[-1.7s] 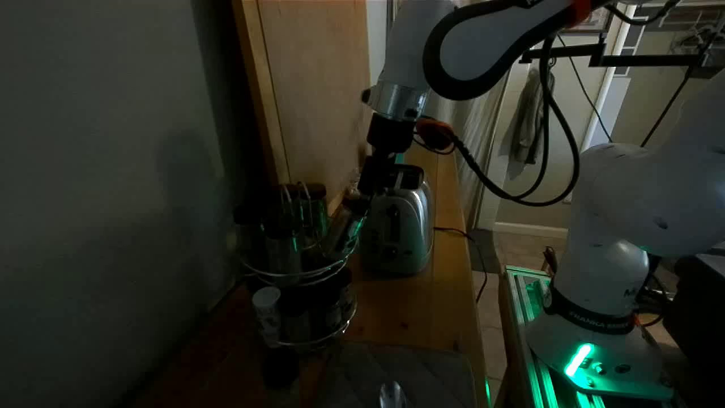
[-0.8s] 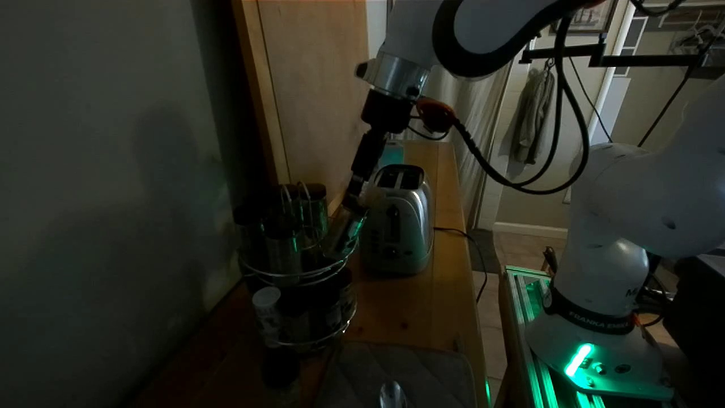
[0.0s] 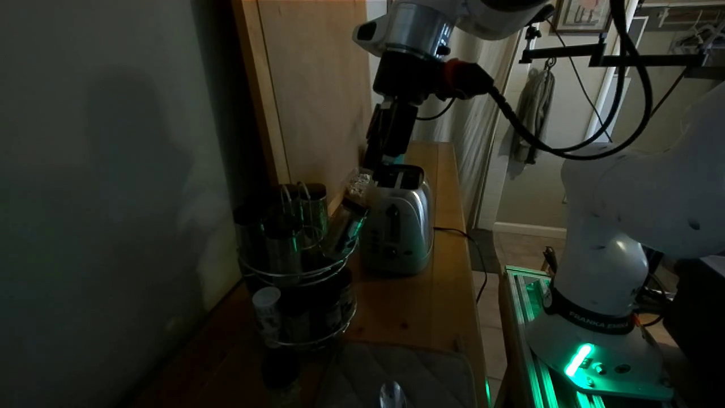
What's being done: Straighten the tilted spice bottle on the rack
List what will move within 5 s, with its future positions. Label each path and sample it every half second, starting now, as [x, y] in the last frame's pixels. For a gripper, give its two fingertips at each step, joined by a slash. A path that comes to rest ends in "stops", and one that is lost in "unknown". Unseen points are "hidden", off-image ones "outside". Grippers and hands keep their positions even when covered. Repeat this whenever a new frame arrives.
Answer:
black-capped spice bottle with shiny label: [346, 228] [346, 228] [345, 228] [341, 230] [338, 232] [338, 233] [338, 233] [338, 233] [336, 235] [332, 239] [326, 243]
gripper: [368, 168]/[377, 180] [371, 180]/[388, 191] [364, 189]/[379, 204] [354, 200]/[359, 208] [348, 201]/[356, 214] [348, 201]/[358, 219] [356, 210]/[362, 230] [358, 215]/[361, 235] [357, 219]/[358, 238] [352, 228]/[350, 239] [348, 233]/[347, 237]

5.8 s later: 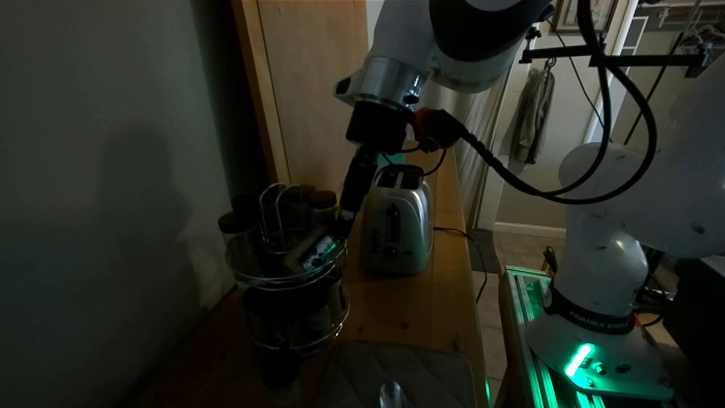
black-capped spice bottle with shiny label: [317, 249] [315, 252] [313, 254] [315, 252] [325, 242] [327, 237] [327, 237] [327, 237] [326, 237] [324, 240] [322, 241]
gripper: [343, 231]/[341, 235] [341, 231]/[340, 234] [327, 216]/[324, 218] [323, 207]/[317, 211] [326, 196]/[319, 206] [329, 198]/[323, 209] [338, 194]/[336, 210] [342, 210]/[342, 229] [331, 218]/[330, 239] [324, 223]/[322, 242] [321, 218]/[319, 232]

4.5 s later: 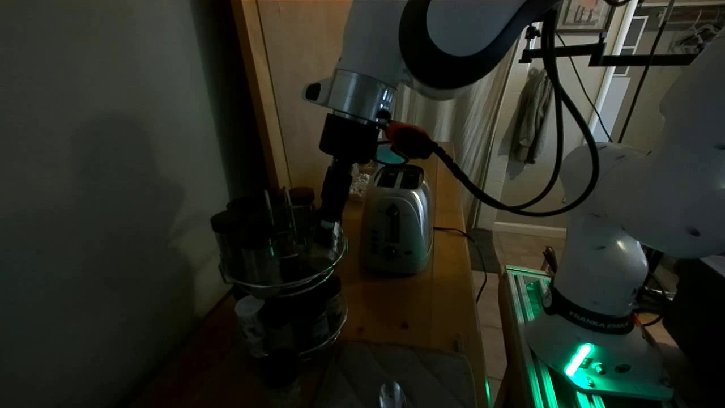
gripper: [324, 223]/[321, 242] [321, 218]/[319, 231] [323, 215]/[321, 226] [328, 216]/[327, 223] [334, 215]/[334, 218] [336, 216]/[335, 219] [342, 217]/[342, 221] [346, 222]/[346, 224] [346, 214]/[344, 224] [347, 215]/[341, 231] [340, 226]/[330, 240]

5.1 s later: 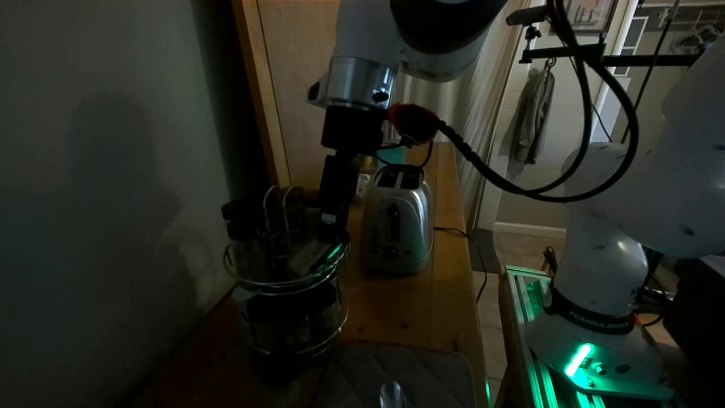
black-capped spice bottle with shiny label: [318, 250] [318, 250] [317, 250] [310, 252] [306, 251] [310, 247] [321, 237] [323, 233] [322, 235] [320, 236] [317, 239]
gripper: [339, 227]/[328, 241] [335, 234]/[322, 250] [333, 242]/[320, 254] [330, 245]/[318, 253] [330, 245]/[317, 252] [329, 238]/[315, 244] [331, 221]/[316, 226] [332, 219]/[319, 226] [330, 204]/[319, 213] [337, 208]/[328, 218] [337, 210]/[329, 220]

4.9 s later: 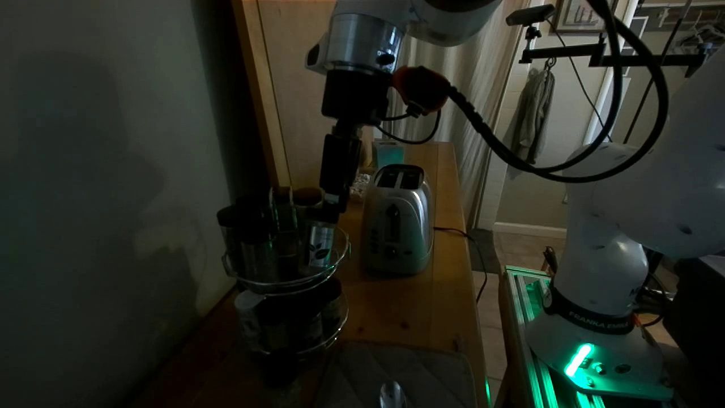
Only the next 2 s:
black-capped spice bottle with shiny label: [318, 238] [311, 244] [305, 247] stops
gripper: [338, 210]/[330, 220] [334, 212]/[327, 222] [331, 213]/[324, 223] [327, 174]/[316, 183] [338, 128]/[330, 128]

